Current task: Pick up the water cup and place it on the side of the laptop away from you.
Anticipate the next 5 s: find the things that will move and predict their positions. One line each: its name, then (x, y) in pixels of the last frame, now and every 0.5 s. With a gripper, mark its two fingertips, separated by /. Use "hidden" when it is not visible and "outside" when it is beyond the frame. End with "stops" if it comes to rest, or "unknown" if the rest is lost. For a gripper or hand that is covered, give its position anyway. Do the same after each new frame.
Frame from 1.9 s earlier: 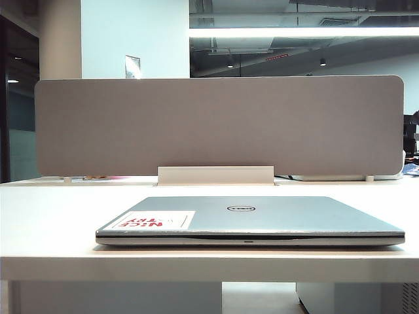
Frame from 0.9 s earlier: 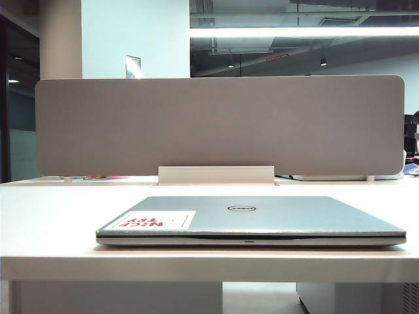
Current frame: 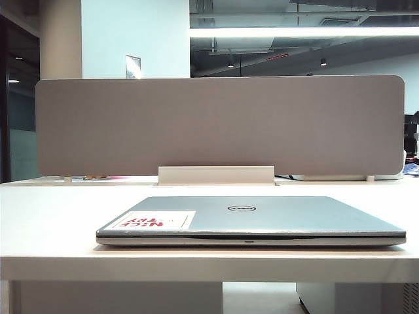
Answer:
clear cup with handle: hidden hidden hidden hidden (370, 143) (304, 108) (275, 130) (248, 151) (244, 159) (240, 162) (239, 164)
robot's right gripper: outside outside outside outside (405, 140)/(407, 140) (331, 103)/(332, 103) (278, 131)/(279, 131) (272, 149)/(273, 149) (267, 154)/(268, 154) (262, 162)/(263, 162) (260, 161)/(261, 161)

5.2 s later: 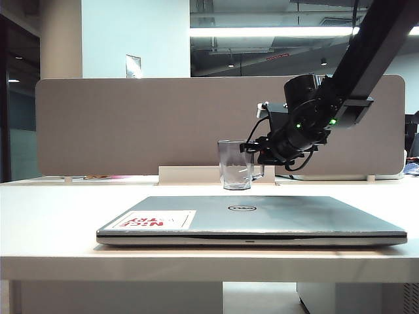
clear cup with handle: (239, 164) (244, 164) (255, 156) (257, 150) (253, 168) (253, 174) stops
robot's right gripper: (260, 160)/(261, 160) (260, 157)/(261, 157) (264, 137)/(265, 137) (273, 149)/(273, 149) (267, 165)/(267, 165) (266, 170)/(266, 170) (265, 172)/(266, 172) (265, 177)/(268, 177) (270, 173)/(273, 174) (275, 178)/(278, 179) (285, 183)/(286, 184)

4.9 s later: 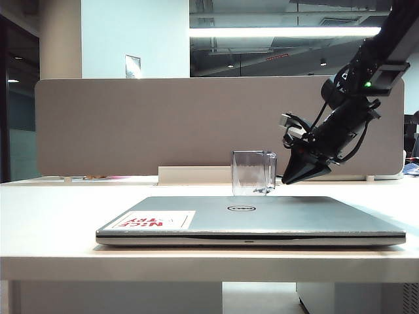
robot's right gripper: (283, 182)/(286, 182) (262, 185)/(262, 185) (241, 181)/(241, 181) (227, 176)/(227, 176) (226, 169)/(226, 169) (215, 164)/(215, 164) (229, 113)/(229, 113) (310, 77)/(310, 77) (381, 76)/(381, 76) (418, 59)/(418, 59) outside

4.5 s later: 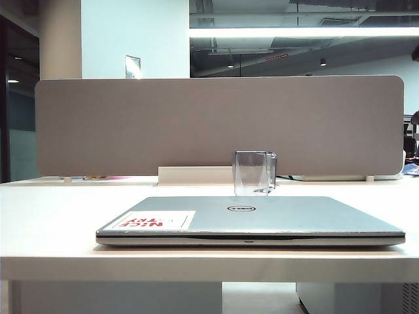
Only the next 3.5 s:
robot's right gripper: (418, 59)/(418, 59) outside outside outside outside outside stops

